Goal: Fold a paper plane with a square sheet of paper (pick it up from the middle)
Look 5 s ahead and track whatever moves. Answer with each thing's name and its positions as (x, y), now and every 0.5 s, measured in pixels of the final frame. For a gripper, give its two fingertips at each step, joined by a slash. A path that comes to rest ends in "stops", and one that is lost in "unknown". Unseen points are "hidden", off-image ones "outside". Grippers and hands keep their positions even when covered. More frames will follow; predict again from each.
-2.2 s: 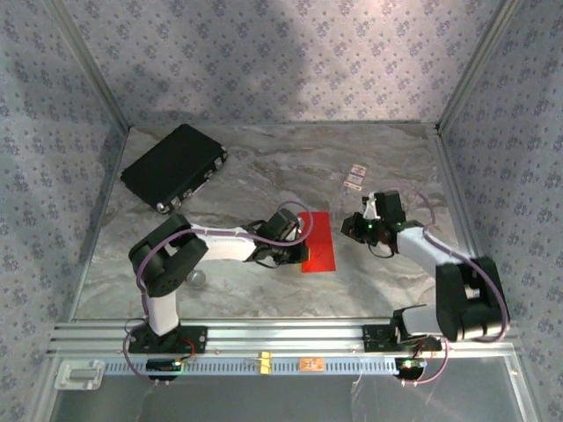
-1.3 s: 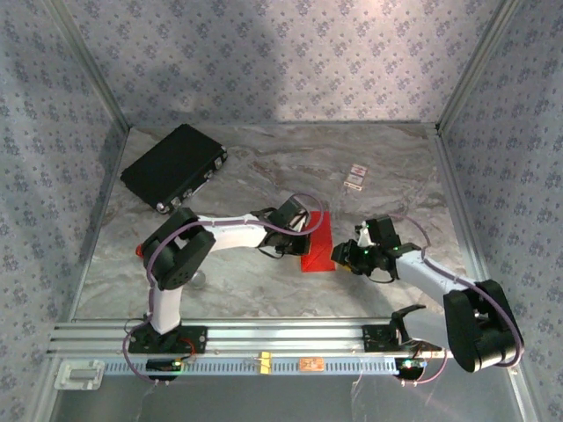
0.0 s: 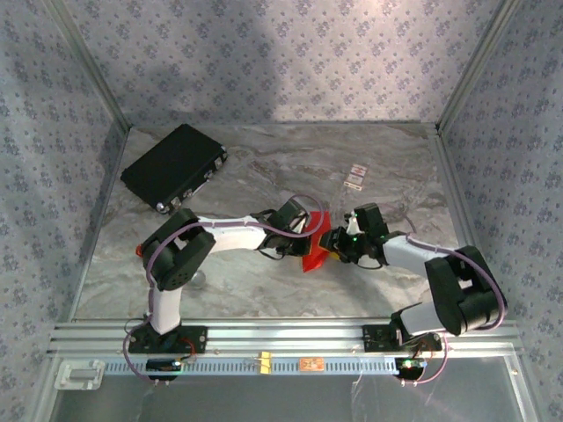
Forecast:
red sheet of paper: (315, 241) (316, 242) (316, 242) (317, 241) (322, 239) (333, 236) (343, 236) (356, 237) (345, 239) (316, 244) (314, 244)
robot's left gripper: (307, 251)/(307, 251) (307, 251)/(307, 251) (307, 251)/(307, 251) (306, 251)/(308, 251) (290, 245)/(300, 245) (277, 238)/(291, 236) (263, 230)/(280, 227) (258, 228)/(275, 224) (244, 228)/(262, 222) (234, 228)/(253, 221) (246, 235)/(265, 230)
robot's right gripper: (319, 245)/(327, 251) (324, 238)/(330, 244) (326, 238)/(330, 242) (327, 241)/(328, 242) (332, 236)/(332, 237) (337, 231)/(338, 231) (346, 228)/(346, 228) (353, 228)/(353, 228) (338, 234)/(339, 234) (297, 245)/(308, 242) (327, 241)/(332, 243)

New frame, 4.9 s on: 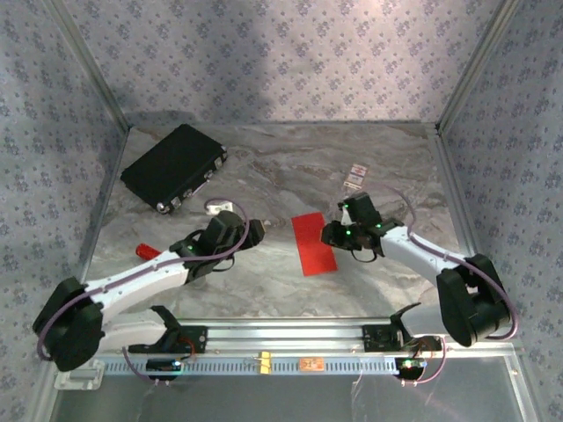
robot's left gripper: (240, 233)/(259, 226) (283, 238)/(297, 234) (292, 245)/(304, 239) (297, 244)/(305, 240) (299, 243)/(305, 240) (300, 242)/(302, 242) (290, 242)/(291, 241) stops
robot's right gripper: (323, 238)/(330, 239) (323, 243)/(324, 243) (325, 248)/(326, 248) (326, 247)/(327, 248) (326, 247)/(327, 248) (327, 246)/(329, 248) (324, 241)/(334, 242) (300, 277)/(309, 263) (297, 278)/(305, 262) (295, 276)/(303, 260) (295, 269)/(299, 261)

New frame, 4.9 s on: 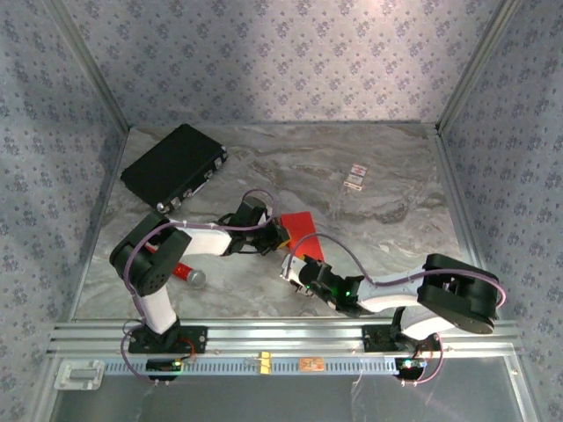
red sheet of paper: (304, 243) (302, 241) (301, 240) (299, 240) (295, 249) (293, 254) stops
robot's left gripper: (289, 240)/(290, 239) (289, 239)/(290, 239) (283, 243)/(290, 237) (260, 236)/(273, 227) (269, 227)/(277, 223) (289, 225)/(292, 223) (294, 236)/(296, 235) stops
robot's right gripper: (294, 271)/(300, 260) (297, 266)/(299, 262) (300, 263)/(300, 263) (298, 260)/(299, 259) (288, 269)/(288, 269) (289, 272)/(290, 272) (291, 271)/(291, 271) (298, 265)/(298, 265) (304, 263)/(304, 263) stops

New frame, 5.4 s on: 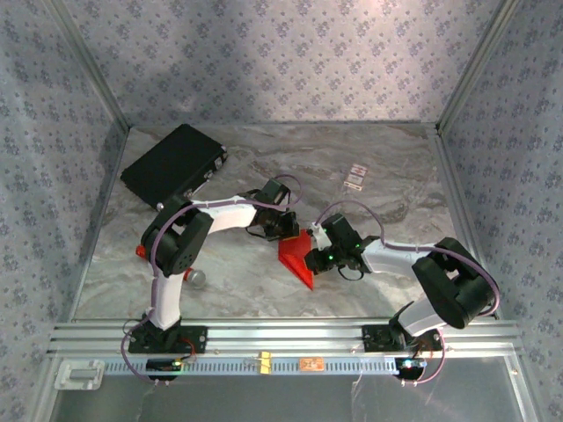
red sheet of paper: (296, 255) (296, 255) (295, 253) (294, 249) (297, 246) stops
robot's left gripper: (296, 237)/(297, 237) (296, 237)/(298, 236) (294, 233)/(300, 231) (274, 220)/(284, 216) (289, 242)/(289, 242) (296, 248)/(296, 248) (297, 247)/(298, 247) (295, 251)/(296, 251) (301, 247)/(302, 247) (297, 255)/(298, 254) (297, 254)/(297, 254)
robot's right gripper: (306, 263)/(306, 262) (306, 263)/(306, 263) (305, 261)/(305, 261) (304, 258)/(305, 258) (306, 254)/(306, 254) (308, 253)/(308, 253) (308, 252)/(308, 252) (308, 252)/(308, 252) (308, 252)/(309, 252) (308, 252)/(308, 252) (308, 249)/(316, 248)

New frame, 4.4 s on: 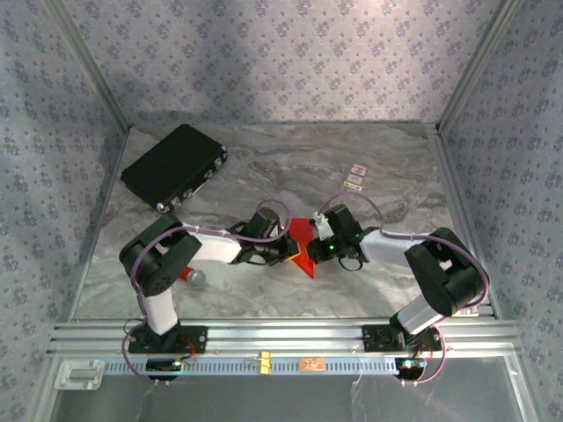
robot's right gripper: (308, 252)/(309, 252) (307, 252)/(311, 251) (304, 253)/(305, 253) (297, 267)/(297, 267) (301, 269)/(302, 269) (305, 273)/(305, 273) (313, 279)/(314, 279) (300, 266)/(300, 266) (300, 269)/(301, 269) (309, 277)/(310, 277) (310, 270)/(310, 270)

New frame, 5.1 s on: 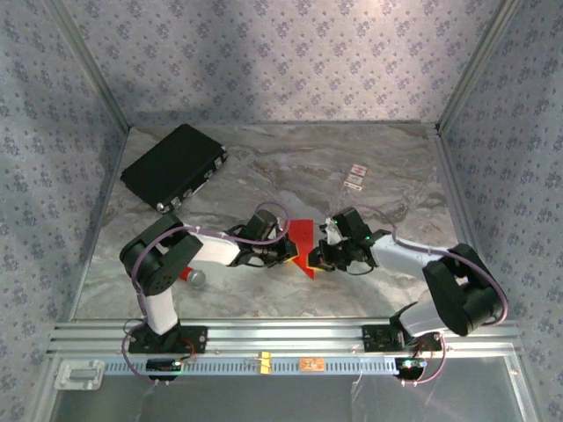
robot's left gripper: (297, 255)/(297, 254) (297, 255)/(298, 254) (297, 255)/(298, 255) (299, 258)/(300, 258) (292, 253)/(293, 252) (281, 244)/(282, 243) (272, 238)/(275, 237) (290, 249)/(293, 248) stops
robot's right gripper: (307, 265)/(307, 265) (305, 268)/(305, 268) (304, 268)/(305, 268) (304, 268)/(304, 268) (303, 268)/(303, 268) (303, 268)/(303, 268) (303, 268)/(303, 268) (304, 268)/(305, 268) (297, 262)/(297, 262) (307, 274)/(307, 274) (323, 280)/(323, 280)

